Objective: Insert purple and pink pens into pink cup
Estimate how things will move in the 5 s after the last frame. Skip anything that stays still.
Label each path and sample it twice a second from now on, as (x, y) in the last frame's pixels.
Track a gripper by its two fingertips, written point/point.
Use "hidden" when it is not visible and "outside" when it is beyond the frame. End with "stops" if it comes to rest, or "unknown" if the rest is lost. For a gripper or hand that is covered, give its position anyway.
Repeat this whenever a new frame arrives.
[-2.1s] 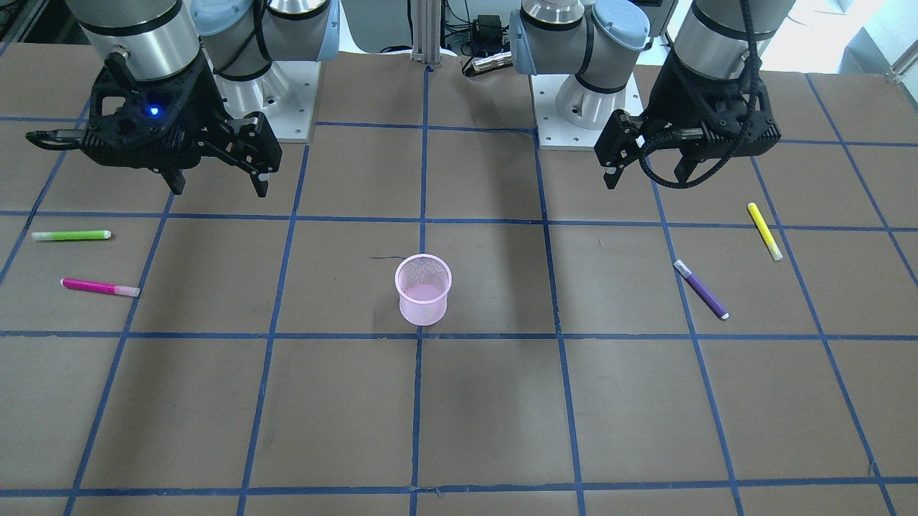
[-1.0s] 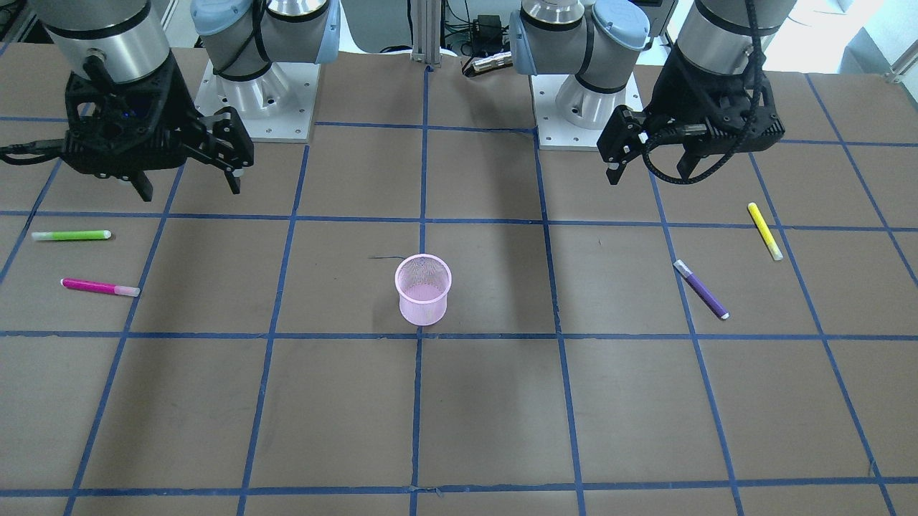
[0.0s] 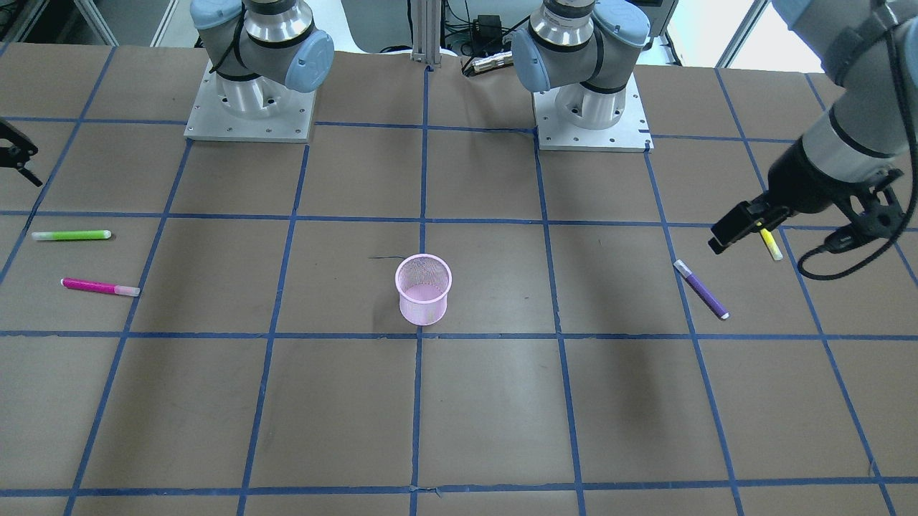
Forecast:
pink pen: (100, 288) (100, 288) (100, 288) (100, 288) (100, 288) (100, 288) (100, 288) (99, 283) (98, 277) (110, 269) (204, 256)
purple pen: (701, 290) (701, 290) (701, 290) (701, 290) (701, 290) (701, 290) (701, 290) (719, 287) (737, 284) (753, 282) (758, 281)
robot's left gripper: (760, 228)/(713, 248) (789, 263)/(751, 290) (759, 278)/(725, 303) (746, 286)/(714, 310) (741, 298)/(711, 322) (733, 303)/(708, 323) (722, 306)/(710, 316) (720, 308)/(715, 312) (752, 308)/(746, 313) (779, 303)/(772, 308) (783, 303)/(776, 307)
robot's right gripper: (34, 185)/outside (0, 231)/outside (29, 260)/outside (72, 261)/(44, 305) (83, 263)/(62, 300) (85, 270)/(70, 298) (86, 274)/(74, 297) (80, 282)/(75, 291) (60, 277)/(54, 286) (79, 259)/(73, 269) (171, 239)/(165, 250)

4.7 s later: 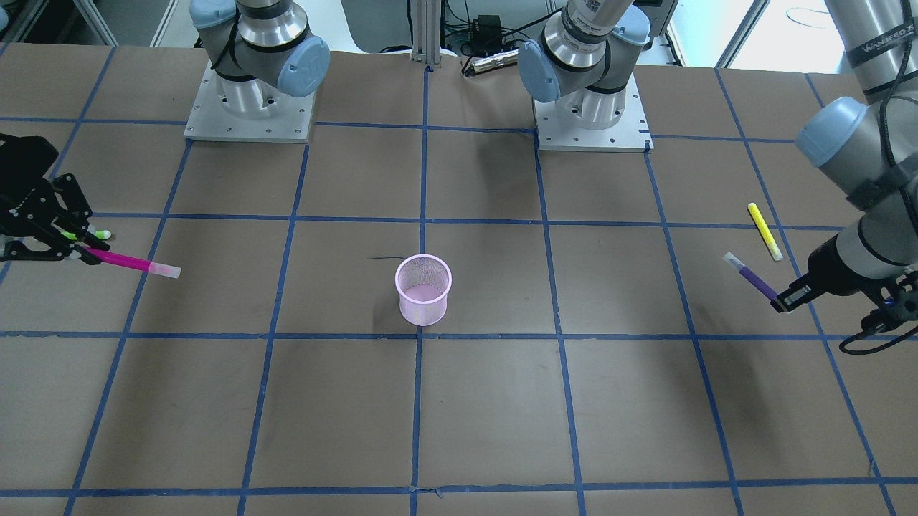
pink pen: (133, 262) (244, 252) (337, 250) (393, 258) (412, 267) (414, 276) (417, 285) stops
purple pen: (756, 281) (759, 281) (760, 281) (756, 280) (746, 287) (734, 297) (723, 308) (664, 305) (583, 297) (502, 288) (465, 285)
robot's left gripper: (781, 303)/(774, 307) (784, 303)/(777, 307) (784, 303)/(776, 307) (781, 302)/(774, 307) (778, 303)/(771, 307) (780, 308)/(773, 312) (765, 329)/(755, 332) (675, 345)/(665, 349) (569, 329)/(559, 333) (504, 307)/(493, 311) (473, 306)/(463, 311)
robot's right gripper: (108, 251)/(101, 262) (215, 234)/(209, 245) (310, 232)/(306, 241) (371, 238)/(369, 247) (389, 251)/(388, 260) (393, 254)/(391, 274) (361, 236)/(345, 287) (246, 209)/(194, 261) (262, 202)/(183, 223) (278, 205)/(199, 209) (279, 208)/(201, 206)

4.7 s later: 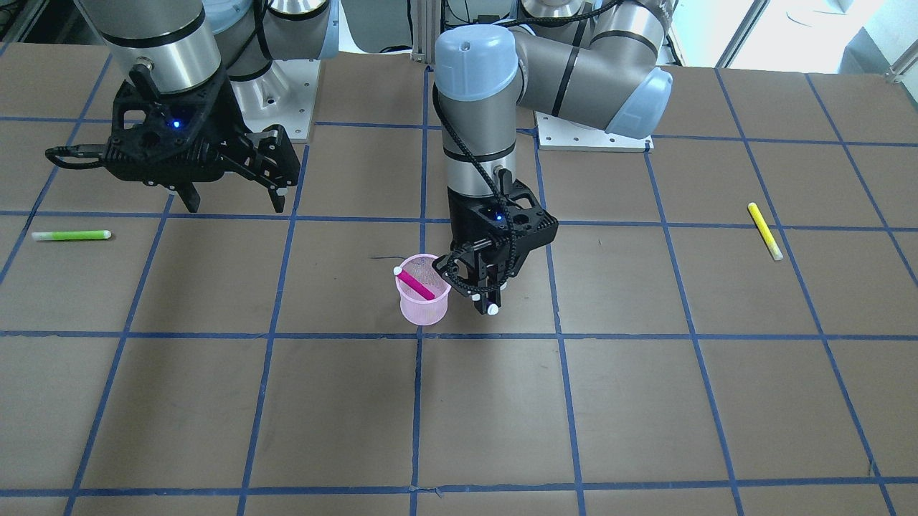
purple pen: (473, 285) (461, 285) (449, 284) (436, 284) (431, 289) stops
robot's left gripper: (493, 306)/(483, 310) (465, 307)/(455, 311) (455, 303)/(445, 307) (449, 298)/(440, 302) (456, 294)/(434, 302) (476, 283)/(421, 302) (541, 289)/(481, 304) (654, 245)/(589, 254) (674, 195)/(608, 204) (674, 196)/(606, 196) (667, 193)/(600, 191)

